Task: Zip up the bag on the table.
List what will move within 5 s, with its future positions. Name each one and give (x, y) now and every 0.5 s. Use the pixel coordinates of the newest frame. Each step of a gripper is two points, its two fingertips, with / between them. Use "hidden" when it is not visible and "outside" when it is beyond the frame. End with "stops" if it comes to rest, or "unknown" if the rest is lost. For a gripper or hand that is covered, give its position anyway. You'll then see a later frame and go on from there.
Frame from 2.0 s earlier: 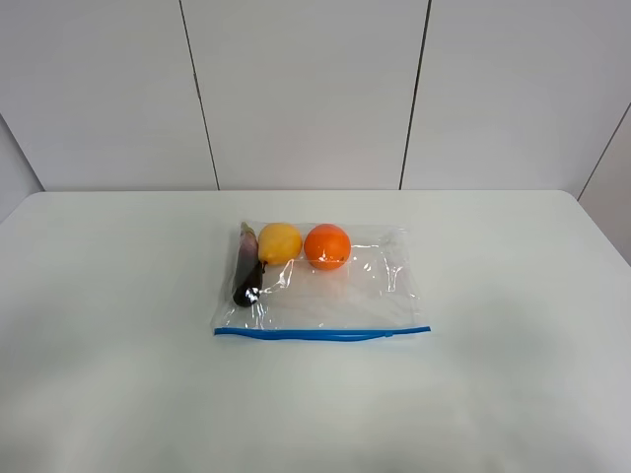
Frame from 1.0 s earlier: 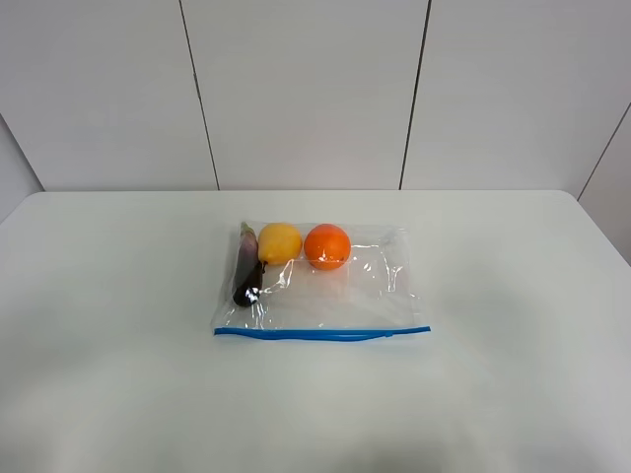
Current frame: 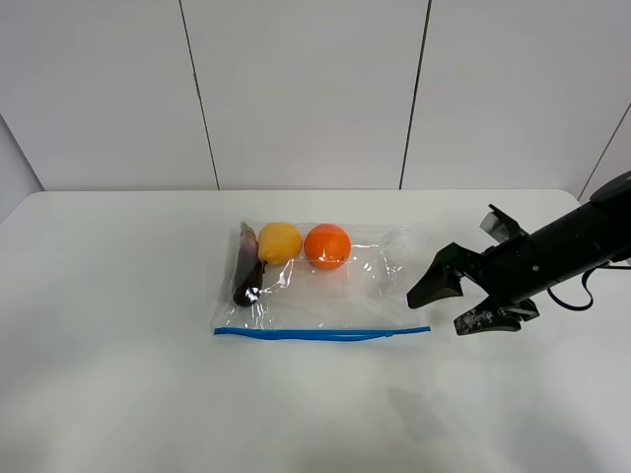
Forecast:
right gripper: (409, 302)/(456, 328) (395, 305)/(435, 332) (389, 301)/(426, 333) (382, 300)/(417, 333) (380, 300)/(413, 334) (380, 303)/(410, 333) (382, 308)/(405, 333) (385, 313)/(400, 331) (389, 320)/(396, 329) (390, 320)/(393, 327) (385, 300)/(388, 308)

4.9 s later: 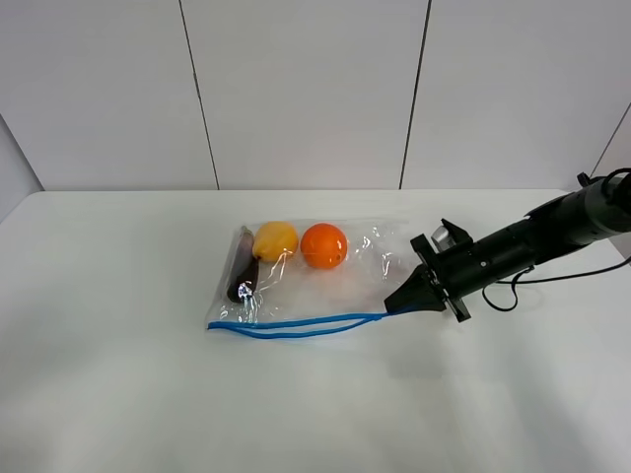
clear zip bag with blue zipper holding produce: (314, 275) (308, 264) (305, 260) (302, 254) (298, 247) stops
left gripper: outside outside outside outside (102, 184)/(100, 198) (209, 181)/(205, 195) (311, 227)/(292, 221) (369, 205)/(347, 196) (375, 207)/(347, 197) (374, 211)/(347, 200) (367, 207)/(352, 202)
right gripper: (385, 305)/(388, 312) (386, 277)/(389, 284) (385, 266)/(388, 273) (381, 241)/(383, 248) (377, 216)/(378, 224) (363, 187)/(366, 195) stops

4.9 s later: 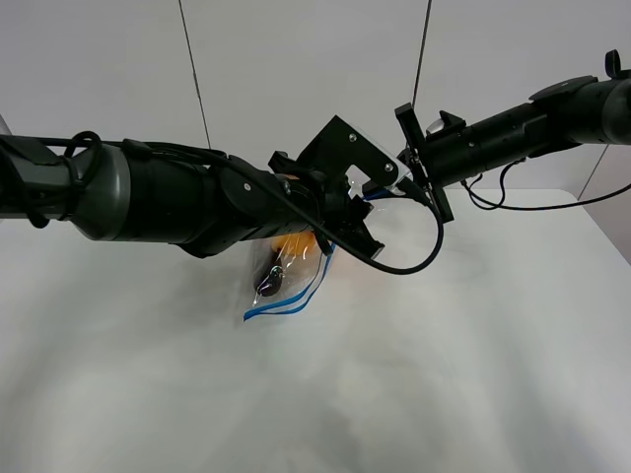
clear zip bag with blue zipper holding produce: (300, 246) (300, 246) (301, 245) (311, 231) (320, 199) (333, 178) (348, 163) (351, 157) (354, 152) (369, 156) (367, 158)
left gripper: (368, 207)/(351, 201) (362, 206)/(356, 203) (360, 203)/(355, 201) (353, 188)/(349, 186) (341, 183)/(337, 181) (307, 178)/(303, 176) (266, 172)/(263, 170) (237, 167)/(234, 165) (235, 170)/(231, 168) (218, 177)/(213, 167) (208, 149)/(204, 148)
right gripper: (363, 188)/(366, 196) (363, 188)/(366, 196) (362, 187)/(365, 194) (358, 165)/(361, 173) (355, 117)/(358, 126) (363, 88)/(365, 97) (373, 69)/(375, 77) (378, 58)/(380, 66) (383, 51)/(385, 60) stops

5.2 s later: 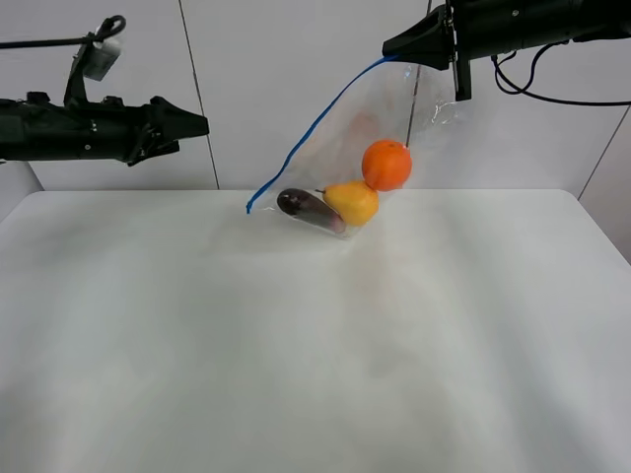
clear zip bag with blue zipper holding produce: (359, 156) (357, 149) (327, 163) (305, 197) (302, 217) (297, 227) (306, 257) (315, 287) (318, 300) stops
left gripper: (208, 122)/(207, 132) (150, 179)/(107, 193) (95, 201)/(40, 214) (66, 229)/(10, 241) outside outside outside outside outside outside outside
right gripper: (384, 47)/(385, 56) (373, 40)/(375, 50) (354, 84)/(357, 93) (346, 151)/(350, 159) (352, 172)/(372, 181) (374, 178)/(429, 187) (439, 176)/(502, 183) (504, 175)/(574, 179) (559, 236)/(618, 242) (589, 343)/(629, 353) (610, 388)/(629, 401)

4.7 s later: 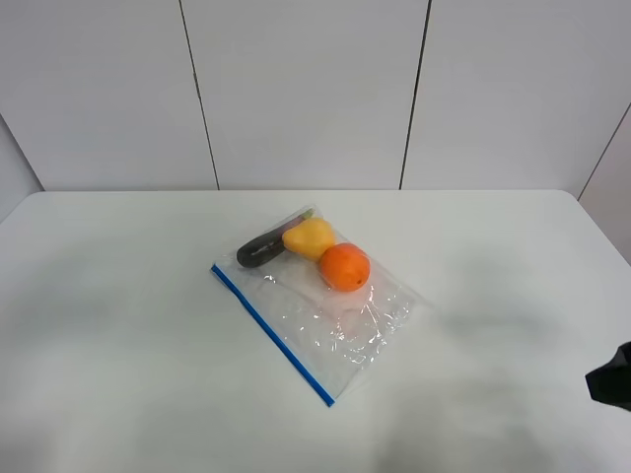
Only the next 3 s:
right gripper: (590, 388)/(629, 399) (626, 388)/(629, 402) outside outside outside outside outside

